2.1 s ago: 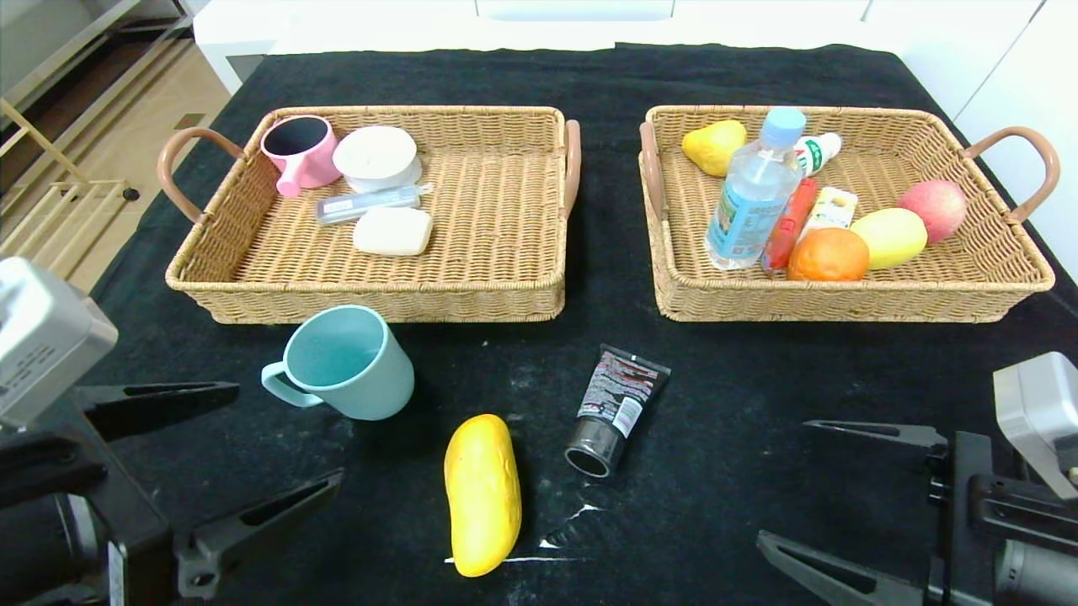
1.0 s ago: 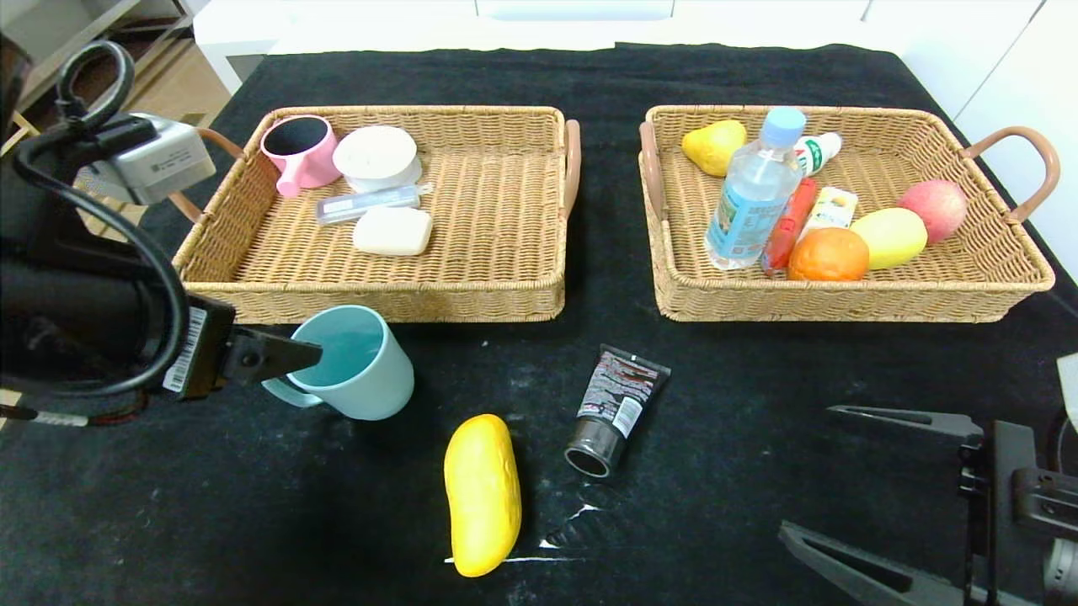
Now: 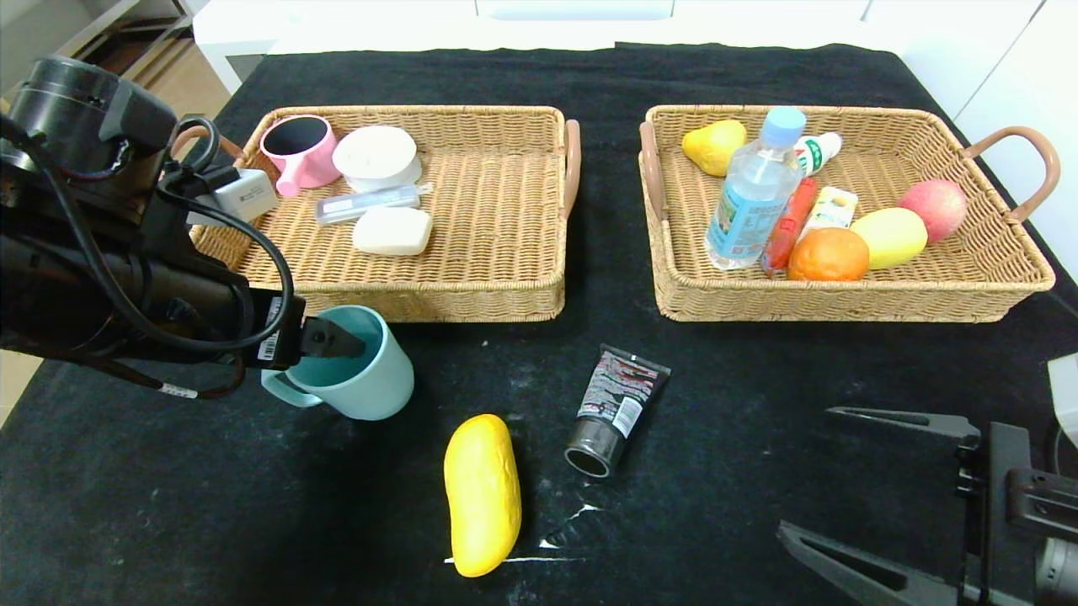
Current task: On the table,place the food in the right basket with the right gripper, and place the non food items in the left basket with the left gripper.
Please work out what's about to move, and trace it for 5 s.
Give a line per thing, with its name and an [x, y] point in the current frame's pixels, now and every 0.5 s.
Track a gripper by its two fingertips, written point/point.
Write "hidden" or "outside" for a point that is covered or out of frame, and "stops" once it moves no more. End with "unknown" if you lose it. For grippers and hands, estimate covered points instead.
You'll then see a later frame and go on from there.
teal mug: [345, 364] [345, 364] [345, 364] [345, 367] [345, 370] [340, 366] [316, 347] [297, 322] [348, 226] [392, 192] [415, 200]
robot's left gripper: [255, 339]/[352, 348] [270, 351]/[364, 359] [277, 361]/[370, 368] [305, 368]/[345, 371] [322, 369]/[330, 370] [318, 373]/[326, 374] [294, 374]/[303, 375] [269, 310]/[279, 311] [324, 207]/[333, 207] [370, 191]/[378, 191] [383, 196]/[398, 197]
robot's right gripper: [790, 527]/[834, 418] [791, 526]/[835, 417] [793, 524]/[837, 415] [793, 520]/[838, 414] [793, 521]/[838, 415] [791, 523]/[836, 416] [793, 521]/[838, 415] [793, 521]/[838, 415] [799, 517]/[844, 410] [806, 503]/[852, 401] [810, 500]/[857, 398]

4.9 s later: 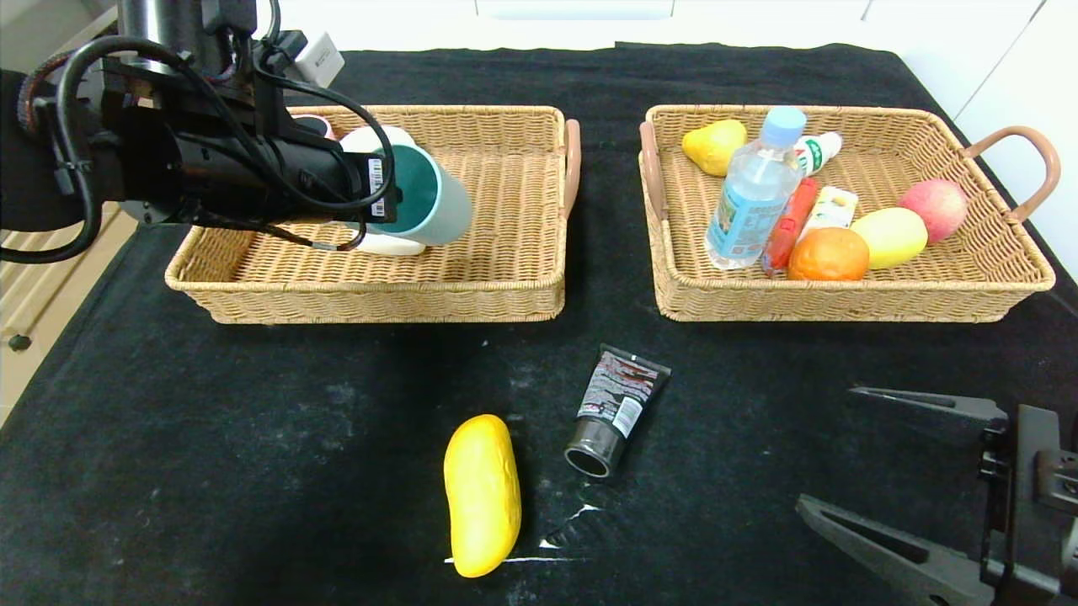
teal mug: [413, 197] [428, 222] [429, 224] [429, 224] [429, 224] hidden [429, 224] stops
robot's left gripper: [385, 196]/[394, 196] [367, 198]/[420, 199] [347, 205]/[422, 208] [348, 230]/[438, 241] [427, 291]/[525, 329] [512, 339]/[611, 401] [576, 370]/[670, 441] [582, 383]/[670, 450] [576, 394]/[662, 457] [570, 395]/[654, 456] [588, 411]/[636, 446]
robot's right gripper: [809, 500]/[856, 398] [815, 498]/[862, 395] [817, 499]/[863, 395] [828, 496]/[874, 388] [860, 482]/[906, 373] [951, 484]/[984, 357] [1014, 466]/[1041, 334] [1015, 485]/[1042, 344] [1000, 487]/[1030, 348] stops

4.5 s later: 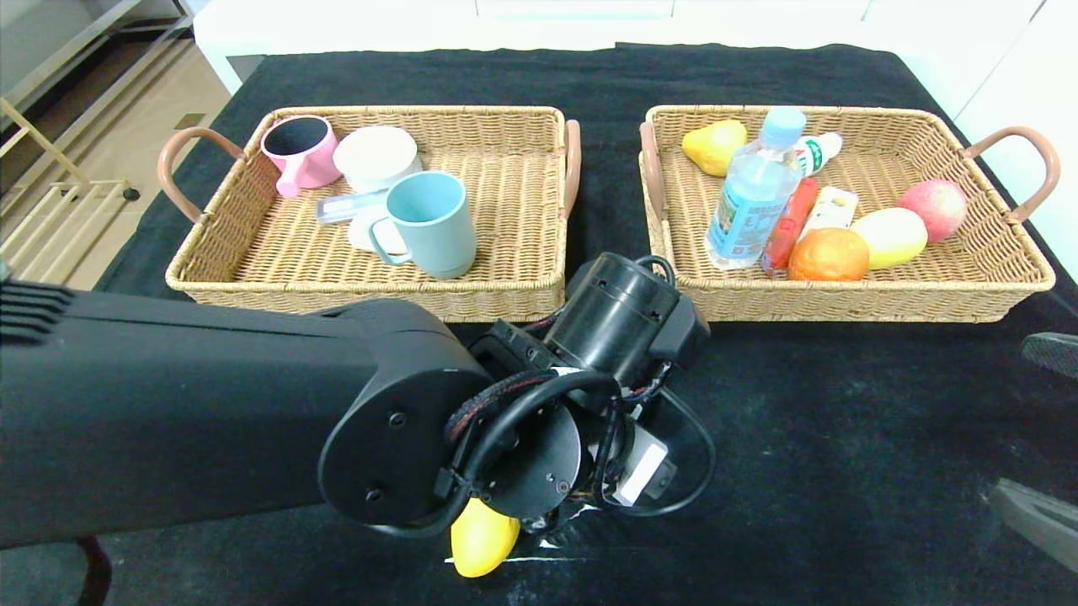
black cosmetic tube: hidden hidden hidden hidden hidden [580, 289] [532, 232] [499, 189] hidden hidden [510, 241]
robot's left gripper: [570, 394]/[654, 455] [587, 410]/[637, 446] [590, 416]/[630, 446] [592, 410]/[633, 438] [588, 375]/[634, 401] [555, 291]/[605, 306] [499, 225]/[548, 231] [486, 207]/[531, 211] [481, 215]/[545, 222] [472, 220]/[554, 228] [450, 235]/[542, 248]
robot's right gripper: [999, 486]/[1029, 348] [997, 487]/[1028, 349] [992, 495]/[1022, 355] [987, 497]/[1018, 358] [975, 500]/[1008, 362] [968, 503]/[1002, 365] [955, 506]/[991, 370] stops

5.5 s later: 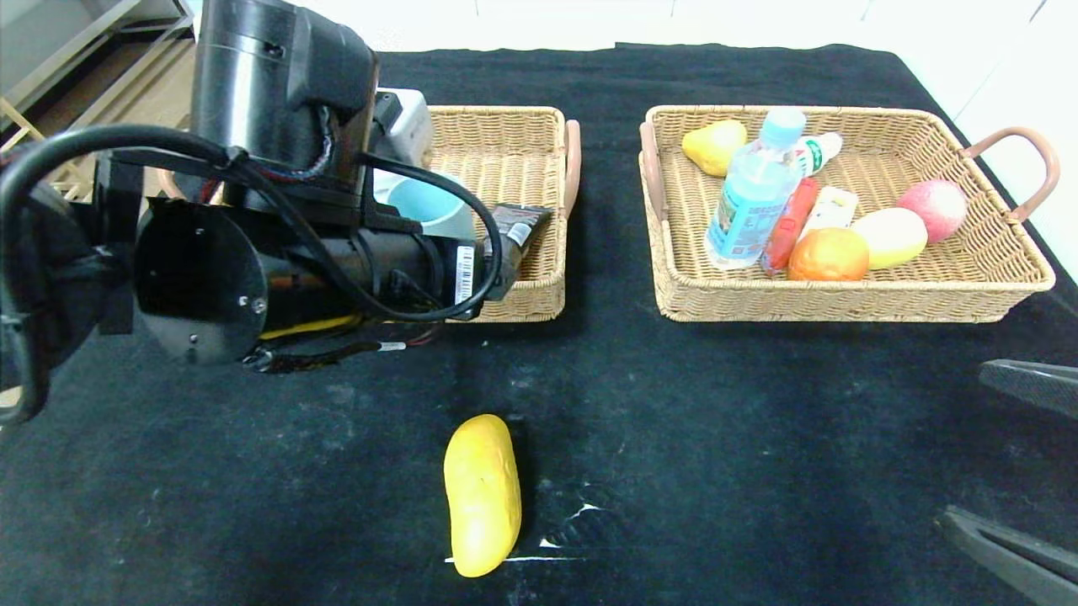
long yellow mango: [483, 493] [483, 493] [483, 493] [483, 493] [483, 493] [479, 492] [474, 492] [479, 486] [557, 437] [646, 400] [685, 412]
robot's left gripper: [401, 264]/[503, 274] [378, 344]/[487, 358] [398, 422]/[509, 430] [416, 458]/[524, 466] [424, 478]/[531, 488] [448, 484]/[507, 490] [450, 485]/[507, 491] [451, 480]/[510, 486] [535, 424]/[596, 428] [628, 389]/[689, 394] [699, 392]/[760, 405]
robot's right gripper: [950, 511]/[986, 373] [937, 515]/[974, 380] [935, 517]/[973, 380] [933, 521]/[970, 384] [928, 525]/[966, 387] [926, 525]/[964, 387] [926, 526]/[964, 388] [924, 529]/[963, 390] [923, 511]/[966, 378] [947, 481]/[996, 353] [956, 491]/[1003, 357]

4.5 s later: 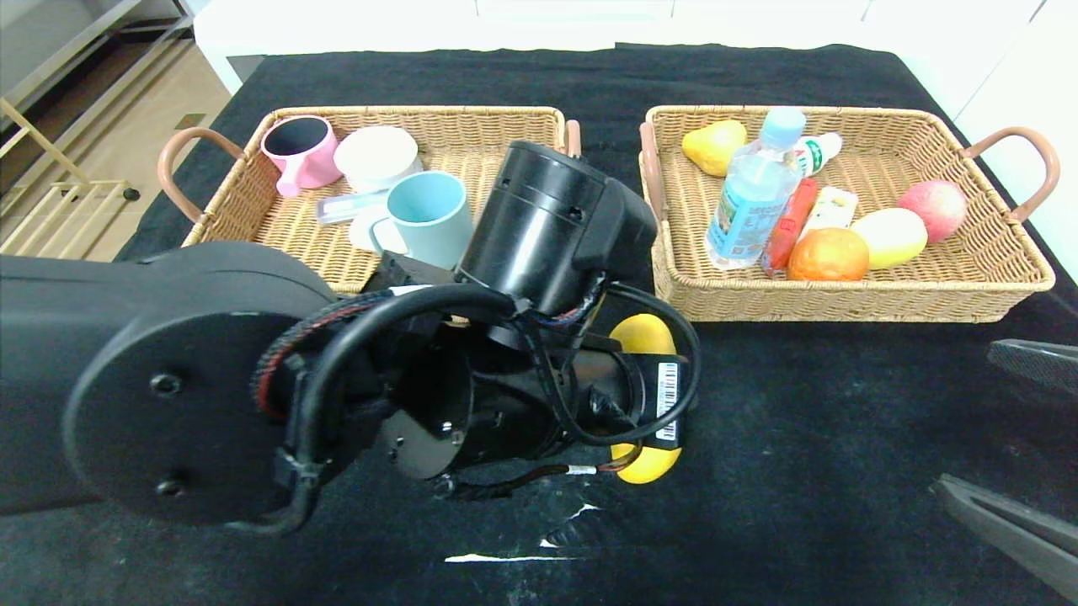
long yellow mango: [643, 399] [682, 411] [720, 423] [748, 430] stops
robot's left gripper: [623, 389]/[684, 394] [696, 389]/[757, 401] [723, 404]/[782, 420] [718, 406]/[788, 424] [701, 403]/[795, 429] [650, 393]/[755, 447] [555, 411]/[643, 513] [469, 391]/[555, 493] [450, 391]/[533, 488] [445, 390]/[528, 486] [442, 387]/[524, 475]
robot's right gripper: [945, 482]/[994, 354] [956, 489]/[1003, 356] [961, 495]/[1006, 359] [963, 496]/[1008, 359] [965, 498]/[1009, 360] [971, 504]/[1013, 363] [911, 517]/[958, 388] [877, 515]/[927, 398] [869, 508]/[920, 394] [862, 453]/[932, 374] [800, 390]/[902, 366]

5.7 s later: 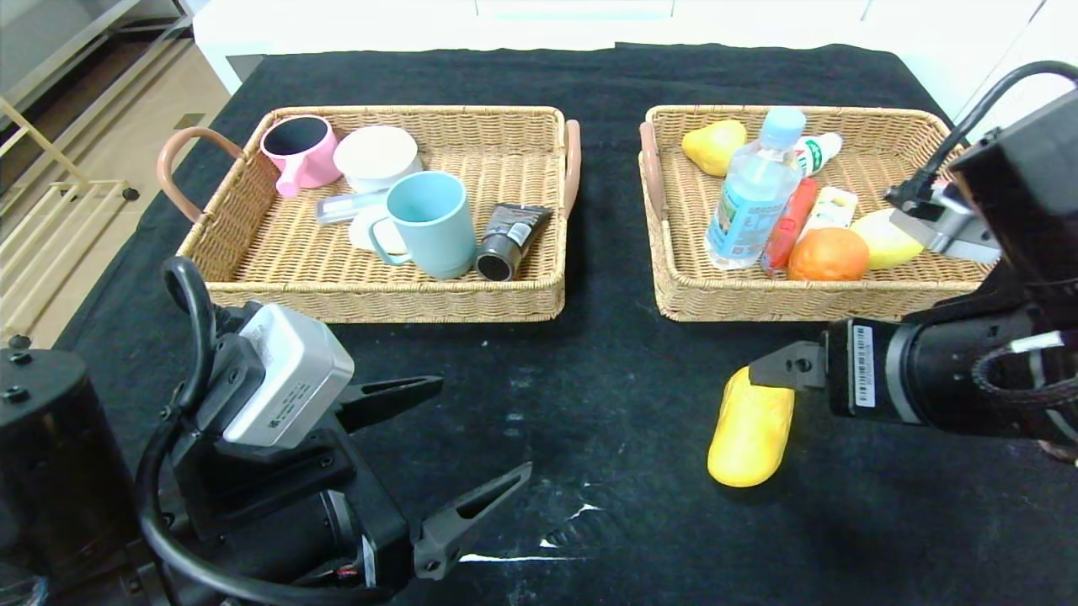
long yellow mango: [751, 424] [751, 424] [751, 424] [751, 424] [751, 424] [753, 426] [755, 423] [762, 419] [843, 386] [930, 343] [966, 313]
robot's right gripper: [760, 372]/[873, 389] [737, 386]/[847, 405] [727, 395]/[835, 414] [710, 415]/[814, 432] [701, 427]/[804, 441] [721, 432]/[779, 440] [720, 432]/[777, 440] [727, 422]/[785, 431] [798, 397]/[858, 399] [893, 362]/[948, 362] [929, 334]/[984, 334]

